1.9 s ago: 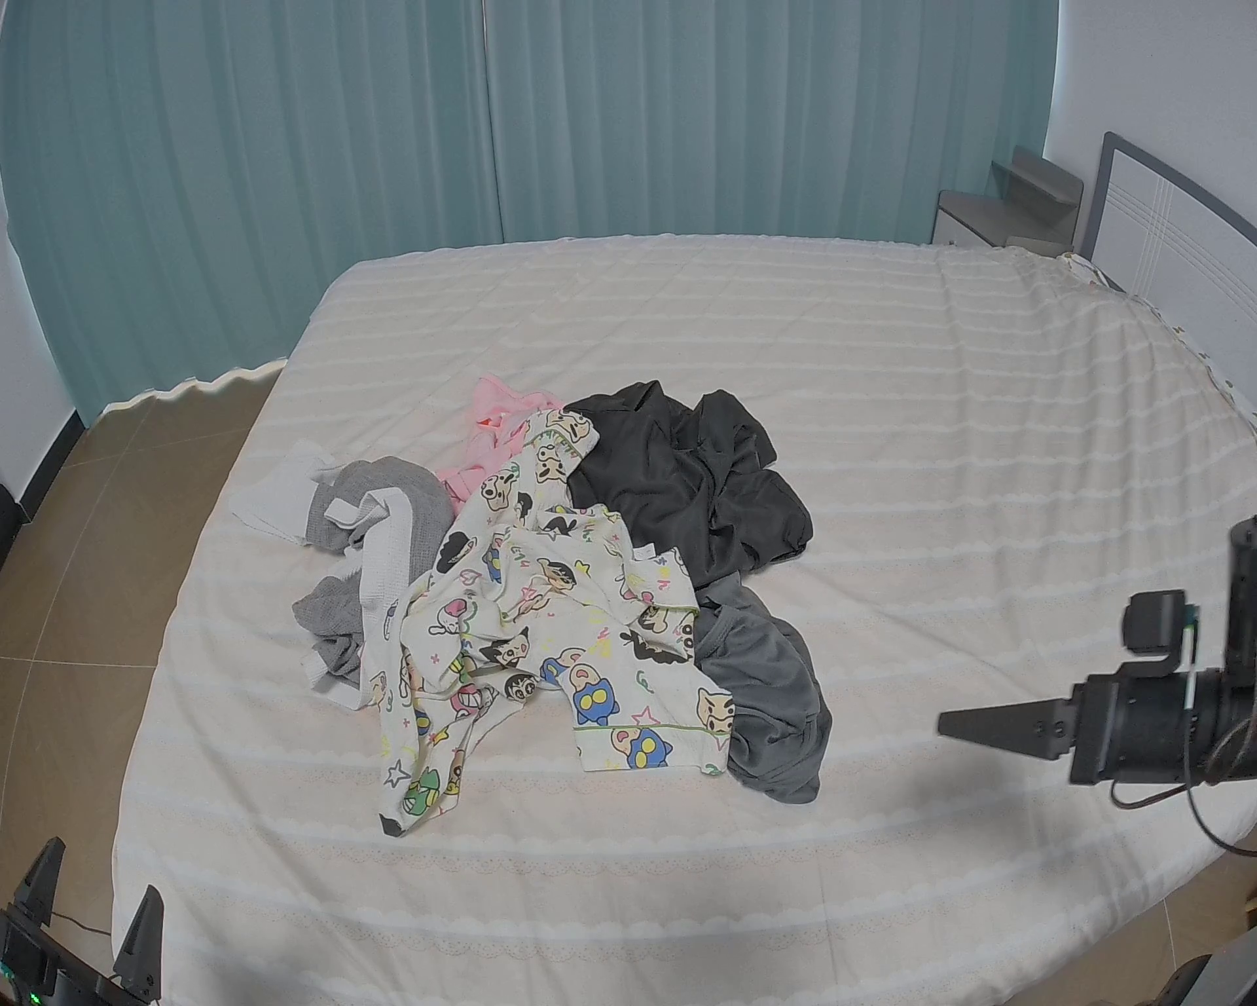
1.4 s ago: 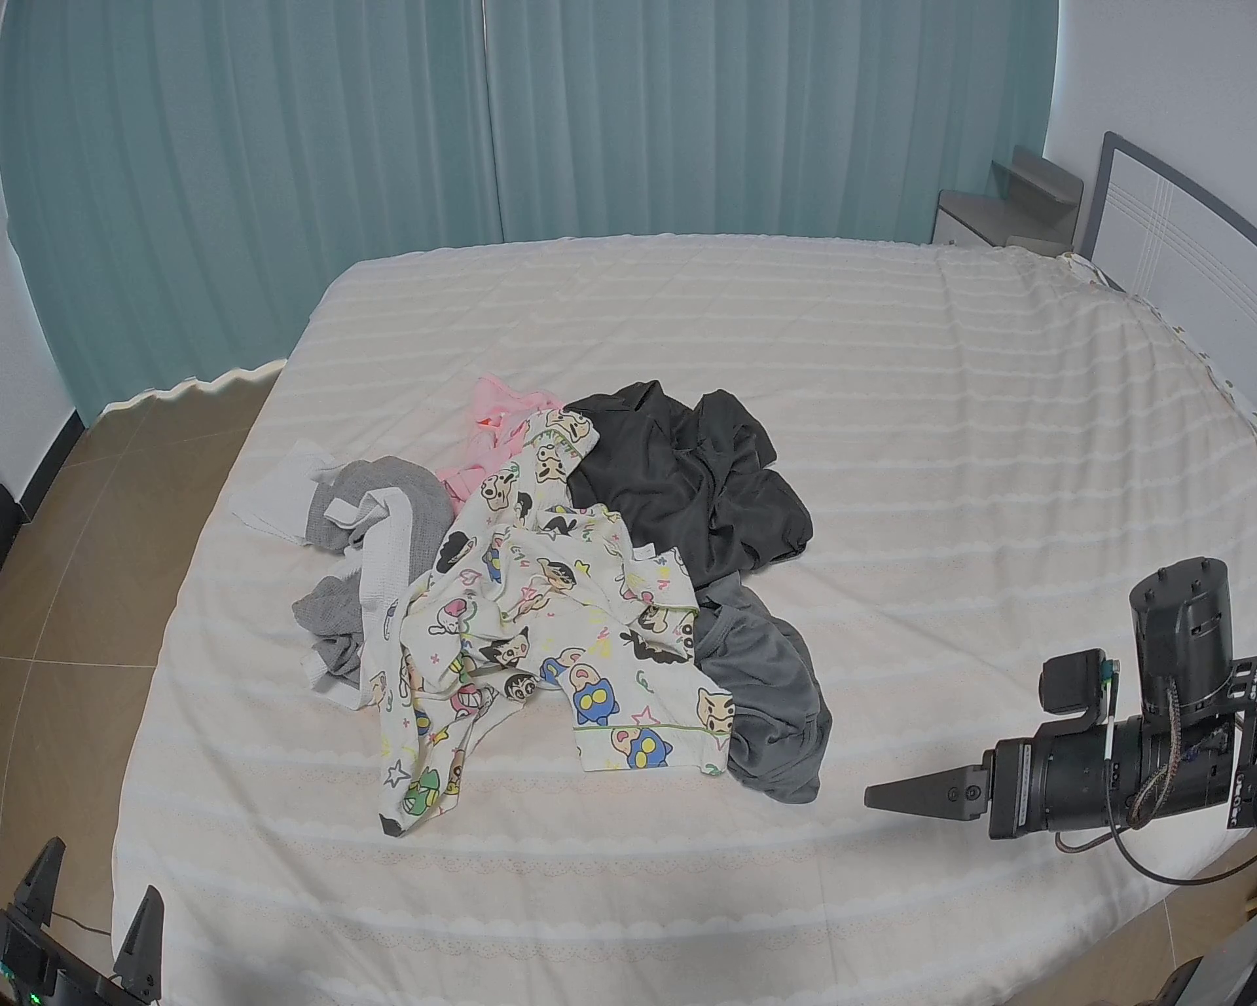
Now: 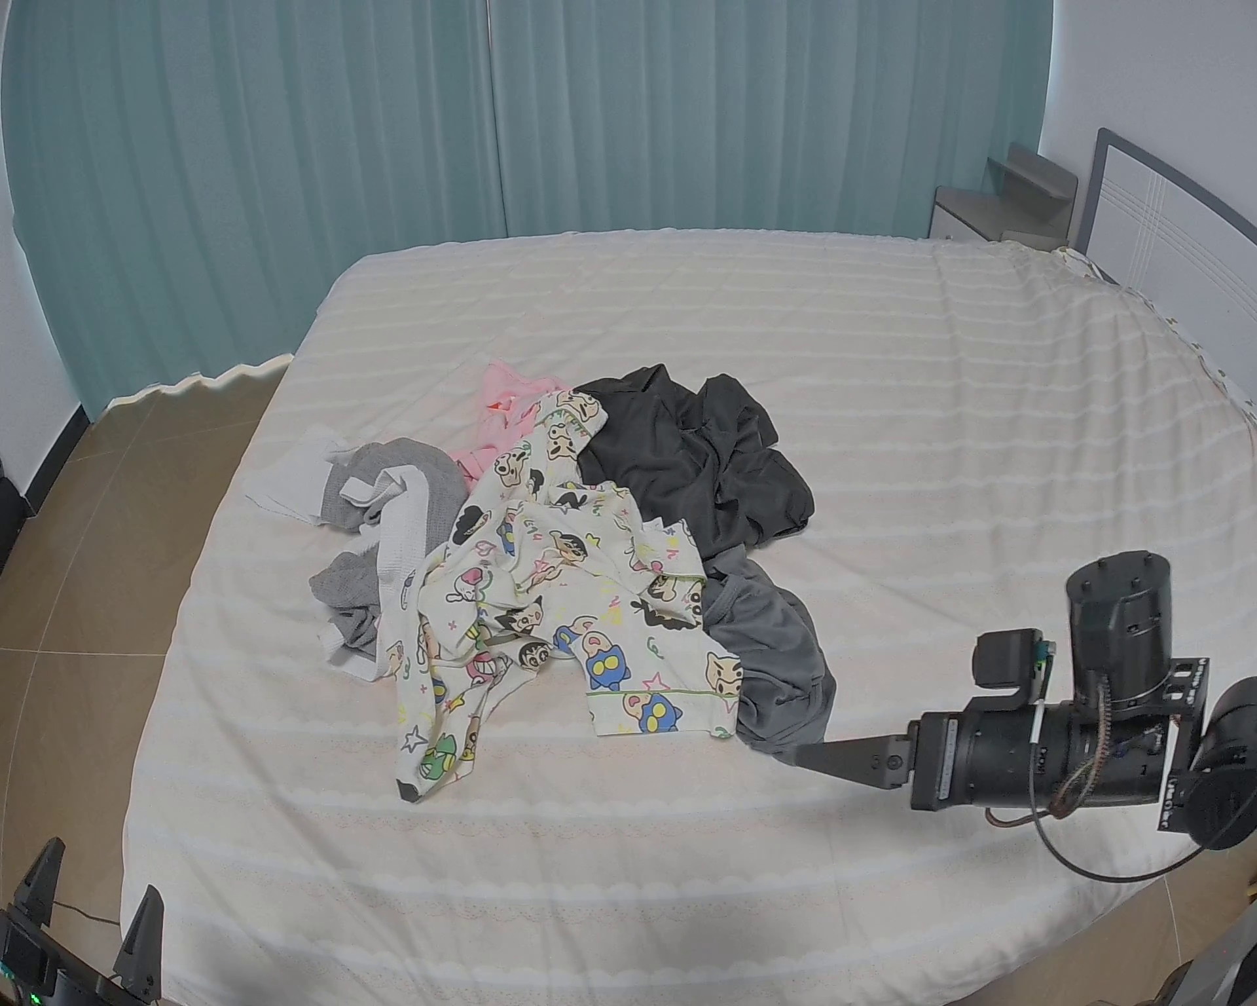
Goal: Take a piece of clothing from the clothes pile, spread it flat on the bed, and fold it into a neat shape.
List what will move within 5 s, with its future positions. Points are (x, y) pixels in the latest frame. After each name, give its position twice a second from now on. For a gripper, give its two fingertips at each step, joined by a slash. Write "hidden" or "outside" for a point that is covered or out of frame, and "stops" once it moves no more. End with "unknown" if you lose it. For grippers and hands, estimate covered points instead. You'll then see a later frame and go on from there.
white cartoon-print pajama shirt: (560, 593) (623, 597) (626, 604) (626, 605) (628, 611) (634, 613) (643, 610) (658, 606) (657, 596) (647, 567) (635, 547)
dark gray garment: (754, 648) (815, 648) (818, 655) (818, 656) (818, 661) (817, 664) (811, 664) (789, 661) (770, 657) (744, 645) (729, 637)
robot's left gripper: (59, 847)/(147, 894) (59, 847)/(148, 894) (59, 847)/(147, 894) (59, 847)/(148, 894) (59, 847)/(147, 894) (59, 847)/(148, 894) (43, 832)/(128, 880) (29, 760)/(109, 897) (235, 742)/(316, 871) (445, 704)/(529, 805) (523, 707)/(617, 781)
robot's right gripper: (798, 742)/(876, 738) (718, 712)/(812, 716) (720, 701)/(813, 710) (692, 674)/(782, 685) (722, 710)/(729, 711) (738, 705)/(745, 706) (761, 601)/(769, 601) (787, 546)/(794, 546) (762, 502)/(769, 503) (686, 411)/(694, 413) (654, 376)/(663, 380)

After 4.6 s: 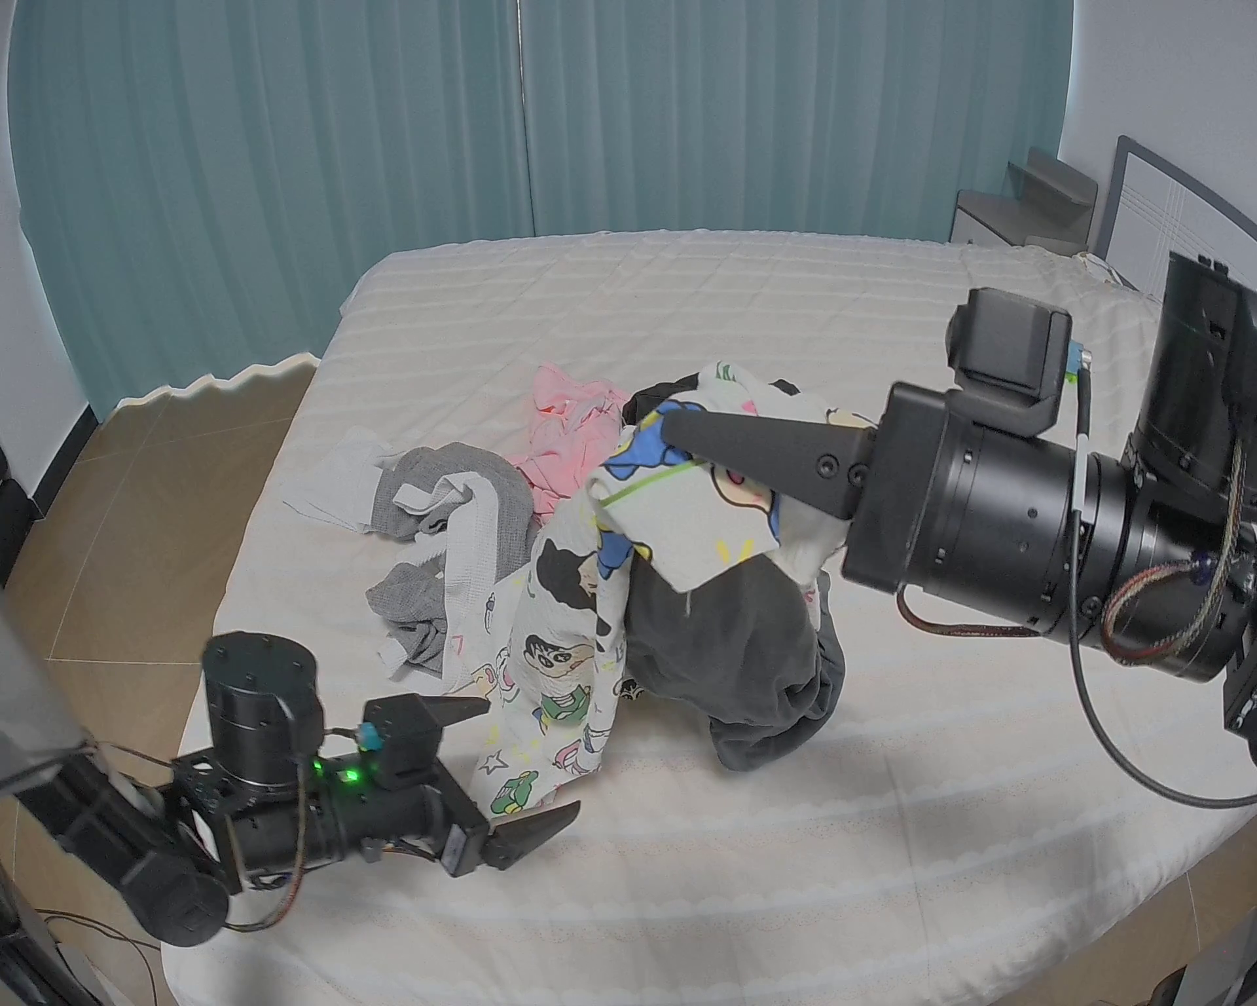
white cartoon-print pajama shirt: (644, 560) (635, 549) (638, 558) (635, 575) (621, 597) (619, 601) (605, 601) (587, 601) (569, 602) (550, 608) (543, 614)
dark gray garment: (738, 643) (729, 638) (735, 649) (738, 672) (732, 698) (729, 708) (728, 709) (727, 708) (731, 709) (765, 699) (836, 635)
robot's left gripper: (481, 703)/(568, 798) (524, 715)/(617, 784) (541, 693)/(615, 733) (495, 651)/(499, 653) (383, 553)/(388, 554) (371, 530)/(375, 530) (326, 505)/(331, 506) (312, 507)/(316, 507) (306, 502)/(311, 502) (274, 477)/(279, 477) (261, 473)/(265, 473)
robot's right gripper: (673, 394)/(681, 398) (655, 378)/(663, 382) (684, 385)/(692, 389) (769, 442)/(775, 445) (768, 521)/(779, 525) (768, 513)/(833, 548) (814, 584)/(878, 614) (712, 784)/(792, 773) (693, 788)/(751, 782) (805, 761)/(814, 760) (946, 614)/(954, 614)

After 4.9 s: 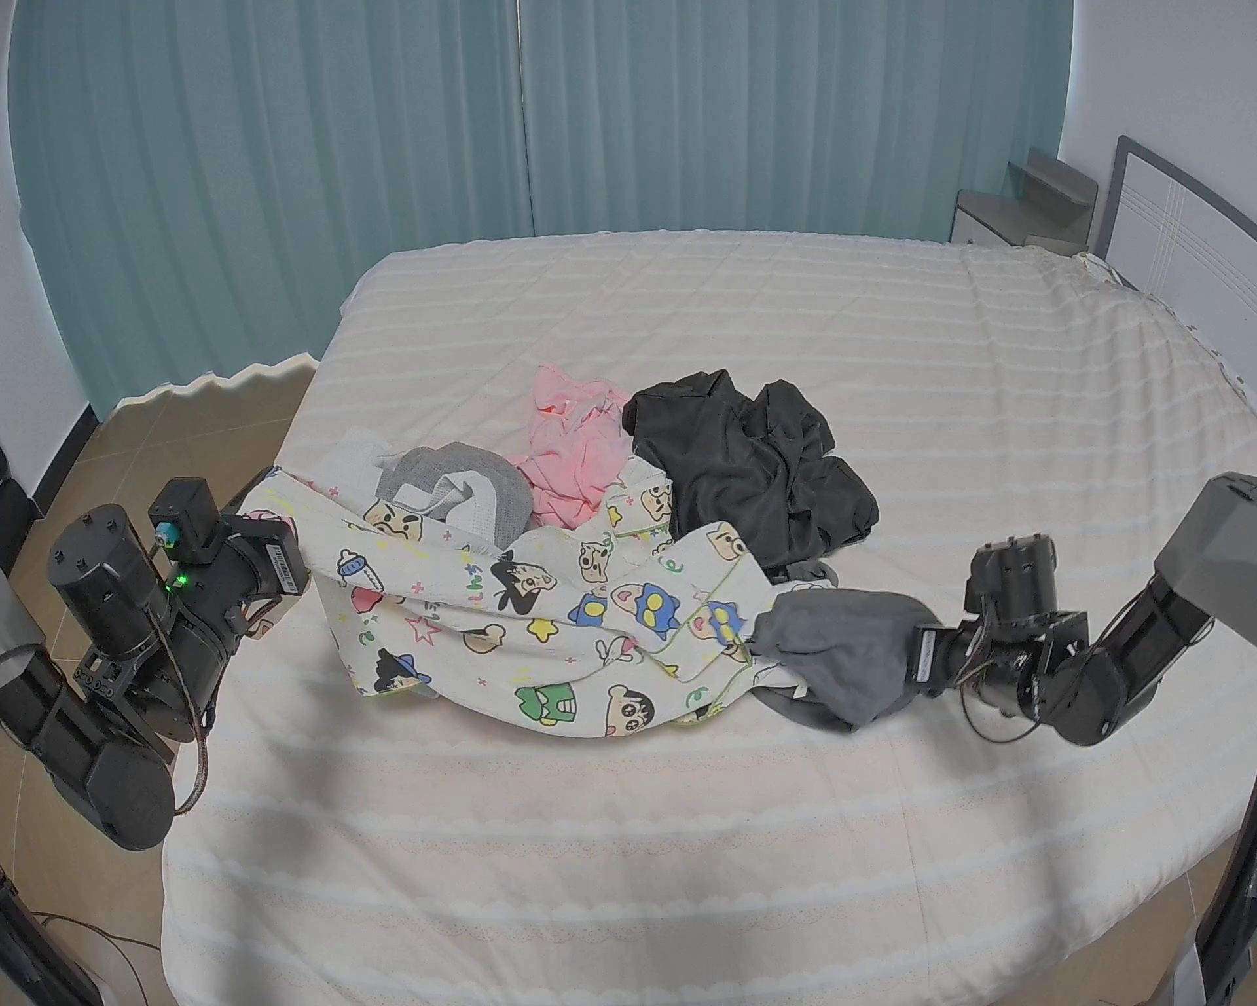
dark gray garment: (825, 644) (882, 597) (883, 611) (884, 625) stops
robot's left gripper: (262, 473)/(266, 473) (258, 471)/(263, 471) (260, 472)/(265, 472) (262, 483)/(267, 483) (262, 487)/(266, 487) (261, 489)/(265, 489) (260, 489)/(265, 490) (253, 488)/(258, 488) (244, 494)/(249, 494) stops
robot's right gripper: (921, 638)/(929, 638) (982, 569)/(995, 571) (919, 620)/(993, 650) (890, 578)/(956, 638) (659, 614)/(732, 684) (600, 644)/(672, 703) (608, 638)/(658, 678) (657, 634)/(660, 637) (663, 673)/(687, 688) (558, 687)/(639, 734) (578, 721)/(676, 730)

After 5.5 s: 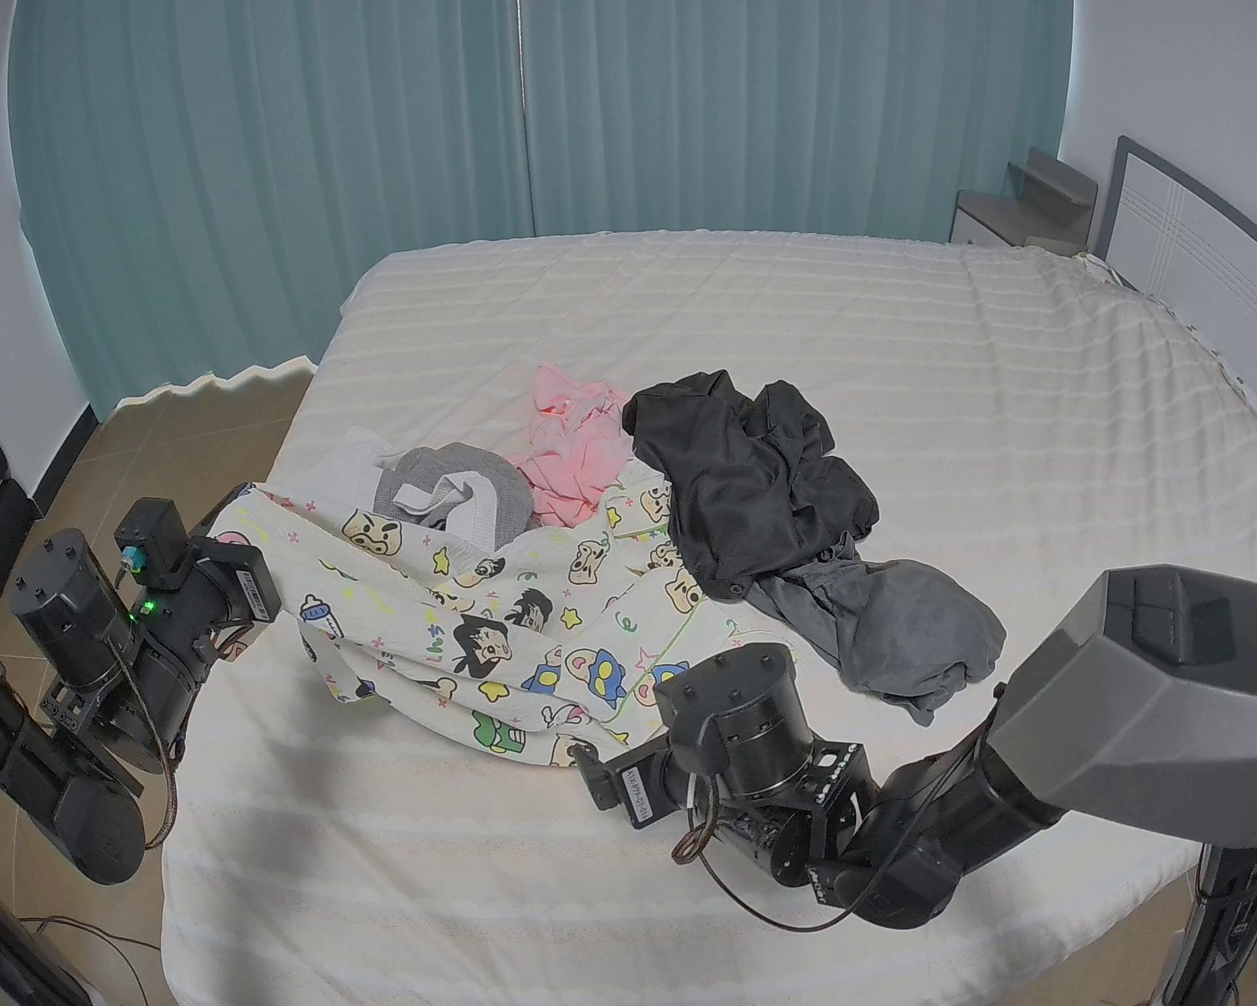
white cartoon-print pajama shirt: (538, 633) (537, 632) (535, 631) (532, 631) (532, 627) (524, 610) (523, 551) (567, 465) (550, 429) (553, 418) (567, 438)
dark gray garment: (884, 627) (884, 627) (884, 627) (884, 627) (884, 627) (884, 627) (884, 627) (884, 627) (884, 627) (876, 594) hidden
robot's left gripper: (235, 490)/(240, 490) (234, 490)/(239, 490) (231, 489)/(235, 489) (226, 491)/(231, 491) (225, 488)/(230, 489) (217, 479)/(222, 479) (174, 410)/(179, 410) (135, 288)/(140, 287) (88, 246)/(93, 245) (91, 282)/(95, 281) (93, 280)/(97, 278)
robot's right gripper: (579, 735)/(689, 686) (592, 720)/(696, 660) (597, 693)/(701, 636) (583, 704)/(682, 645) (617, 667)/(632, 658) (665, 647)/(672, 643) (766, 462)/(773, 459) (849, 281)/(857, 280) (882, 217)/(890, 218) (892, 225)/(900, 225) (912, 228)/(919, 228)

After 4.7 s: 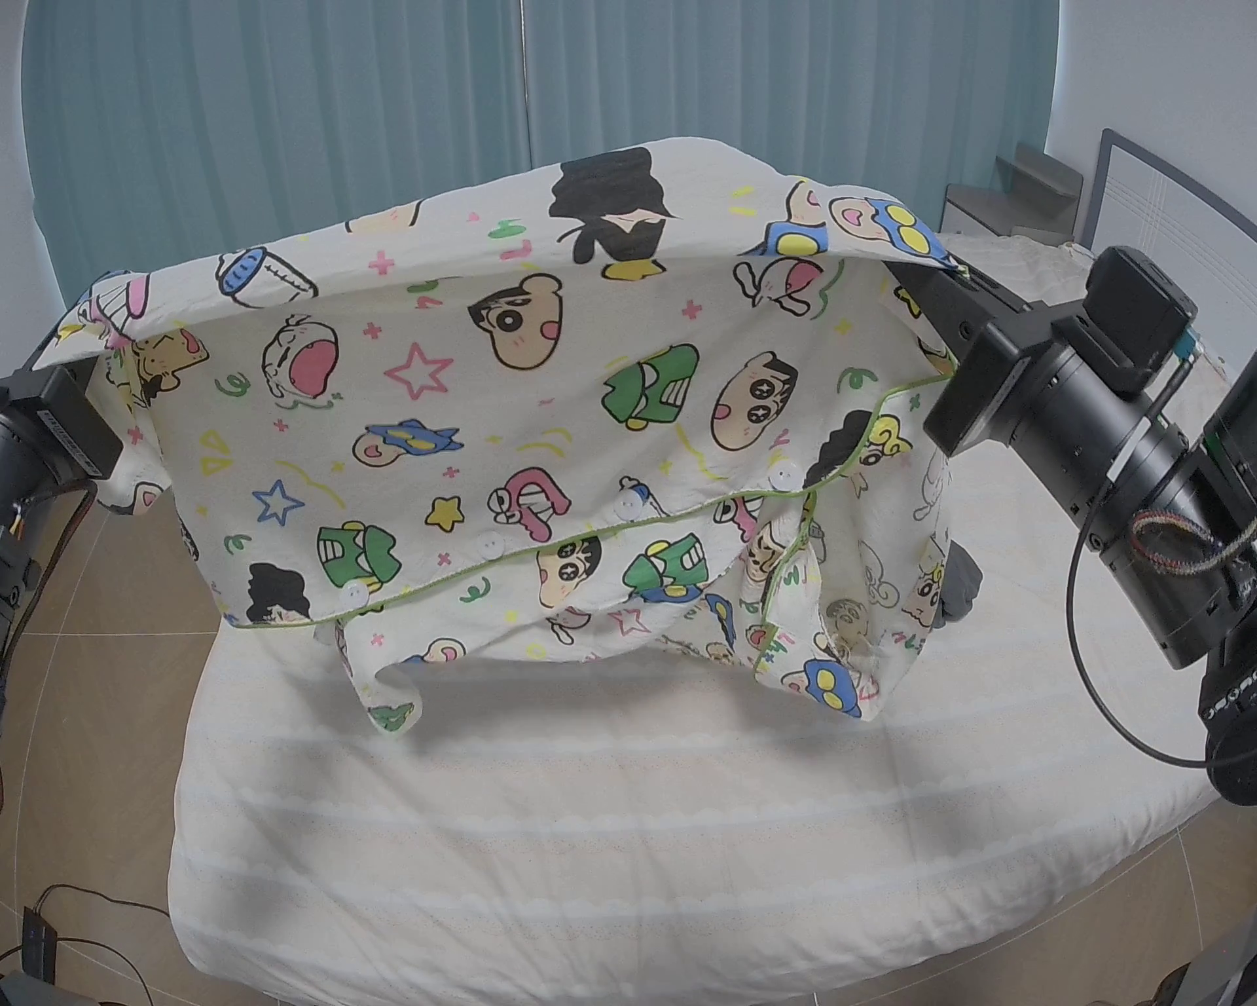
white cartoon-print pajama shirt: (562, 422) (572, 452) (569, 443) (573, 439) (583, 438) (597, 438) (623, 437) (642, 445) (646, 454) (654, 478) (665, 526)
robot's left gripper: (92, 286)/(96, 284) (99, 297)/(103, 296) (91, 294)/(95, 293) (91, 296)/(95, 294) (89, 296)/(94, 294) (96, 297)/(100, 296) (109, 296)/(113, 294) (115, 301)/(120, 299) (125, 335)/(130, 335) (135, 370)/(140, 370) (167, 462)/(172, 463)
robot's right gripper: (899, 221)/(907, 222) (925, 229)/(932, 229) (947, 240)/(953, 241) (964, 245)/(970, 245) (975, 239)/(981, 240) (997, 225)/(1003, 226) (1031, 216)/(1037, 217) (1051, 213)/(1056, 215) (1051, 228)/(1056, 229) (1067, 226)/(1071, 227) (1066, 284)/(1071, 284)

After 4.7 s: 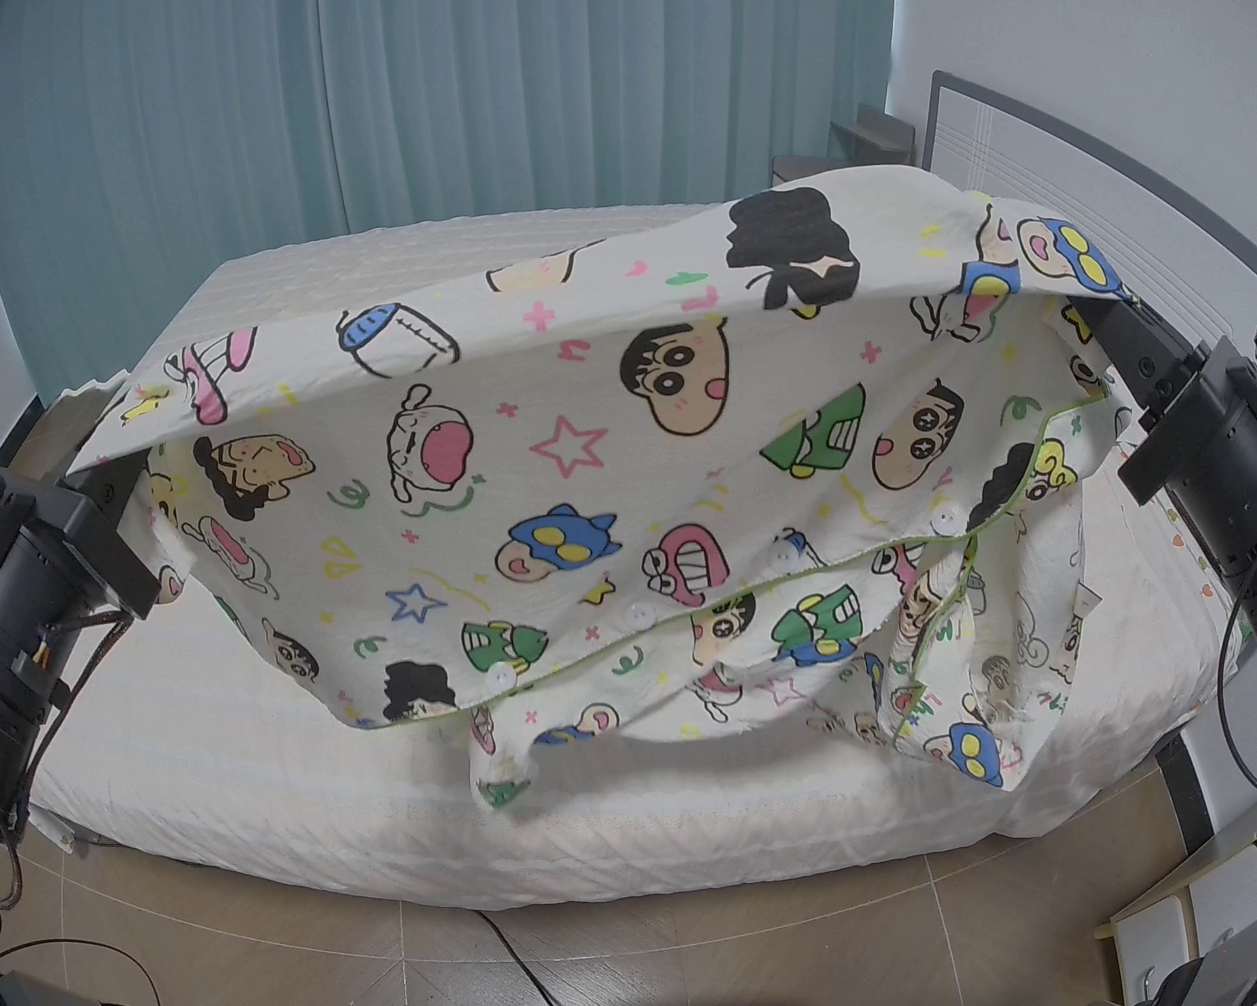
white cartoon-print pajama shirt: (660, 493) (669, 547) (678, 602) (687, 656) (690, 669) (693, 681) (695, 694) stops
dark gray garment: hidden hidden hidden (350, 550) (346, 565) (342, 580) (338, 595) stops
robot's left gripper: (140, 385)/(144, 384) (194, 533)/(199, 534) (232, 545)/(238, 546) (311, 492)/(316, 492) (408, 497)/(413, 498) (438, 469)/(461, 467) (354, 434)/(437, 419) (321, 454)/(398, 431) (288, 484)/(371, 450) (238, 674)/(307, 613) (230, 718)/(286, 650)
robot's right gripper: (1071, 235)/(1075, 236) (1053, 350)/(1058, 349) (1016, 458)/(1021, 456) (984, 451)/(989, 450) (941, 474)/(946, 473) (906, 501)/(924, 500) (914, 500)/(968, 532) (969, 595)/(1016, 634) (968, 623)/(1002, 672) (953, 653)/(978, 707) (949, 665)/(954, 682)

